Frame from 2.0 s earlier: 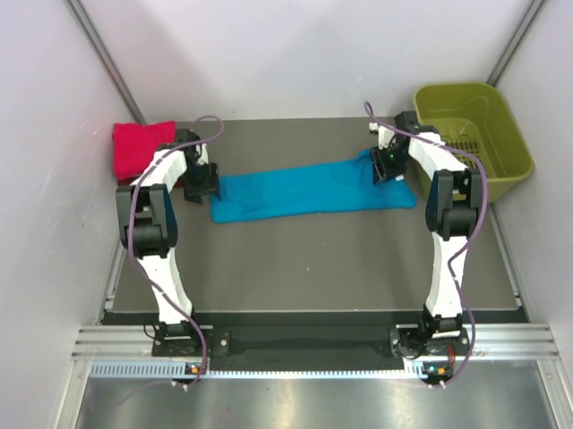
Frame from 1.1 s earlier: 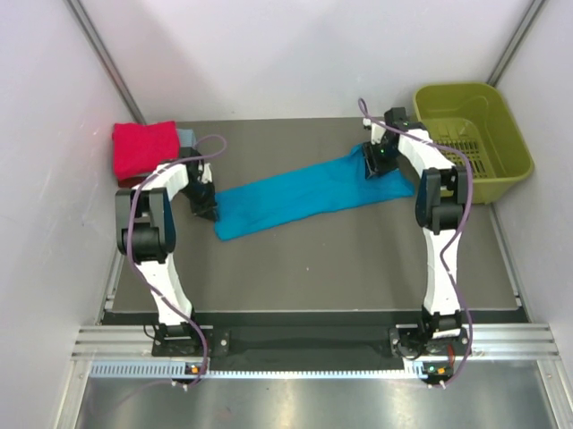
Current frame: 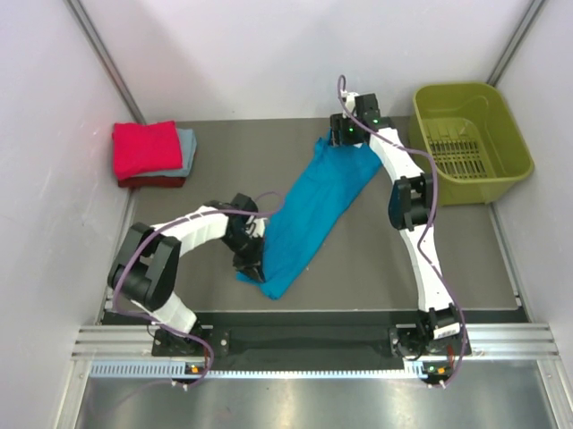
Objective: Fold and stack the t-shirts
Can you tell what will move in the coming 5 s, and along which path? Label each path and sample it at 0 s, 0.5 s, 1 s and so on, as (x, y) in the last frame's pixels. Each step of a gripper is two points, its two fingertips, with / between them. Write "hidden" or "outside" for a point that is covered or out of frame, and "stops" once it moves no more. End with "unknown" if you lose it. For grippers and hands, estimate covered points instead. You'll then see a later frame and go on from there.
robot's left gripper: (264, 283)/(264, 283) (278, 292)/(278, 292) (279, 288)/(279, 288) (278, 288)/(278, 288) (279, 286)/(279, 286) (293, 281)/(293, 281) (324, 281)/(324, 281) (296, 264)/(311, 270) (272, 278)/(288, 274) (280, 288)/(292, 279) (292, 286)/(303, 278)
robot's right gripper: (328, 145)/(342, 143) (312, 149)/(328, 146) (356, 159)/(374, 159) (357, 183)/(373, 183) (362, 173)/(362, 173) (351, 158)/(351, 158) (344, 153)/(348, 153) (352, 180)/(372, 181) (355, 276)/(374, 281) (345, 274)/(359, 284) (340, 276)/(351, 285)

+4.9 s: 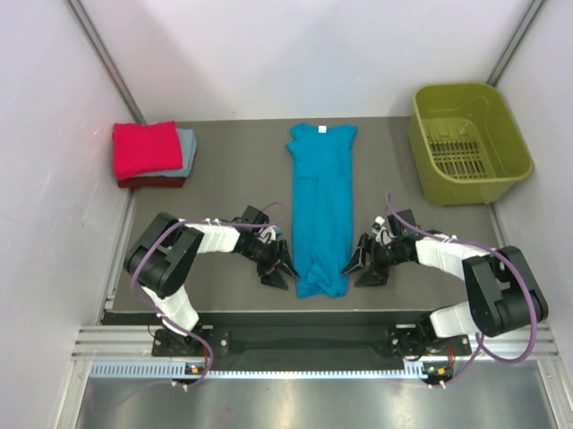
teal t-shirt: (322, 208) (322, 208) (322, 208) (322, 208) (321, 207) (322, 208) (322, 192) (322, 177) stops
robot's left gripper: (289, 287)/(300, 279) (293, 286)/(302, 280) (299, 287)/(304, 284) (302, 285)/(302, 285) (290, 272)/(290, 272) (292, 279)/(292, 279) (302, 247)/(302, 247) (296, 204)/(296, 204) (302, 193)/(302, 193) (299, 187)/(299, 187) (292, 186)/(300, 183)
robot's right gripper: (342, 273)/(354, 283) (334, 283)/(344, 290) (335, 281)/(342, 286) (341, 283)/(341, 283) (348, 277)/(348, 277) (350, 283)/(350, 283) (343, 250)/(343, 250) (348, 213)/(348, 213) (343, 193)/(343, 193) (344, 182)/(344, 182) (340, 176)/(349, 182)

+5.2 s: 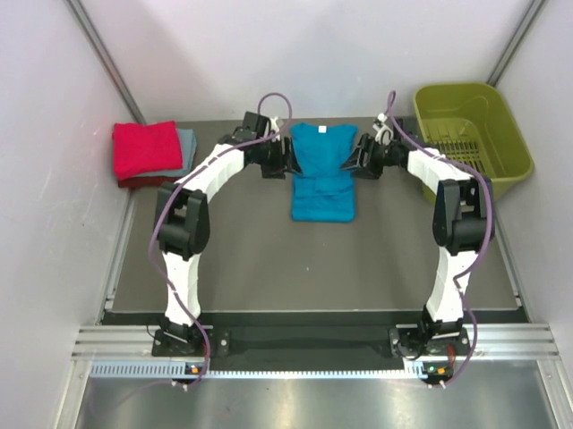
teal t-shirt: (322, 173) (322, 173) (322, 173) (322, 173) (322, 173) (322, 173) (322, 173) (322, 173) (322, 173) (323, 179) (323, 189)
robot's left gripper: (286, 178)/(302, 174) (309, 201)/(309, 201) (312, 212)/(312, 212) (311, 215)/(311, 215) (296, 196)/(308, 192) (288, 214)/(300, 209) (288, 220)/(300, 214) (292, 221)/(300, 216) (296, 221)/(300, 218) (298, 220)/(298, 220) (300, 209)/(300, 209)
robot's right gripper: (341, 169)/(351, 175) (318, 188)/(327, 194) (314, 196)/(323, 202) (316, 146)/(324, 150) (339, 182)/(347, 189) (344, 206)/(352, 214) (348, 216)/(356, 225) (345, 216)/(353, 225) (336, 216)/(341, 222) (341, 221)/(341, 221) (344, 213)/(344, 213)

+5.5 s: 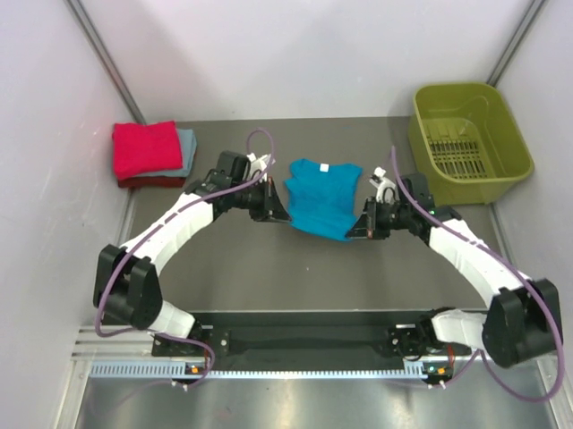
teal t-shirt: (323, 199) (323, 200) (323, 192) (323, 191) (324, 188) (324, 188) (325, 188) (322, 187) (287, 173) (228, 151) (181, 139)
robot's left gripper: (291, 219)/(291, 219) (299, 200)/(299, 200) (300, 171)/(300, 171) (303, 166)/(303, 166) (282, 172)/(293, 165) (278, 190)/(288, 182) (300, 192)/(308, 183) (314, 191)/(315, 190) (270, 167)/(271, 166) (226, 148)/(227, 148) (175, 133)/(177, 133)
robot's right gripper: (348, 235)/(348, 235) (347, 208)/(347, 208) (342, 176)/(342, 176) (342, 170)/(343, 170) (338, 165)/(347, 169) (337, 171)/(346, 175) (333, 177)/(343, 181) (329, 179)/(339, 183) (339, 162)/(353, 167) (343, 164)/(359, 168) (345, 167)/(361, 172)

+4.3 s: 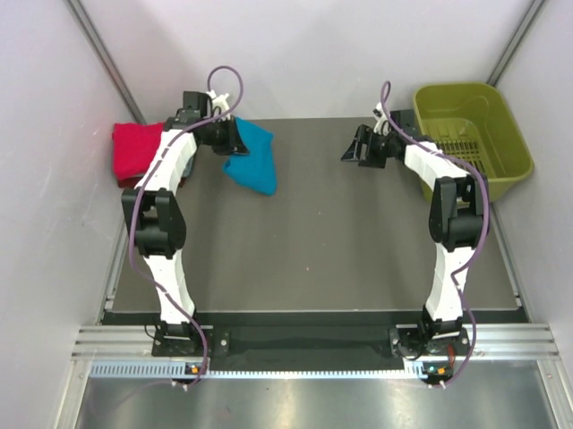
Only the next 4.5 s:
teal t-shirt: (250, 156) (187, 140) (174, 138) (168, 139) (163, 140) (158, 141) stops
robot's left gripper: (245, 153)/(247, 153) (184, 136)/(186, 136) (160, 133)/(162, 133) (151, 138)/(153, 138) (143, 133)/(145, 133) (136, 137)/(138, 137) (115, 120)/(145, 122) (237, 112)/(267, 119) (251, 124)/(281, 129) (241, 114)/(273, 118)
robot's right gripper: (342, 160)/(358, 164) (345, 166)/(361, 171) (344, 166)/(359, 172) (344, 171)/(360, 177) (344, 173)/(360, 179) (345, 173)/(360, 179) (345, 174)/(361, 179) (351, 167)/(371, 171) (389, 127)/(421, 132) (406, 116)/(441, 120)

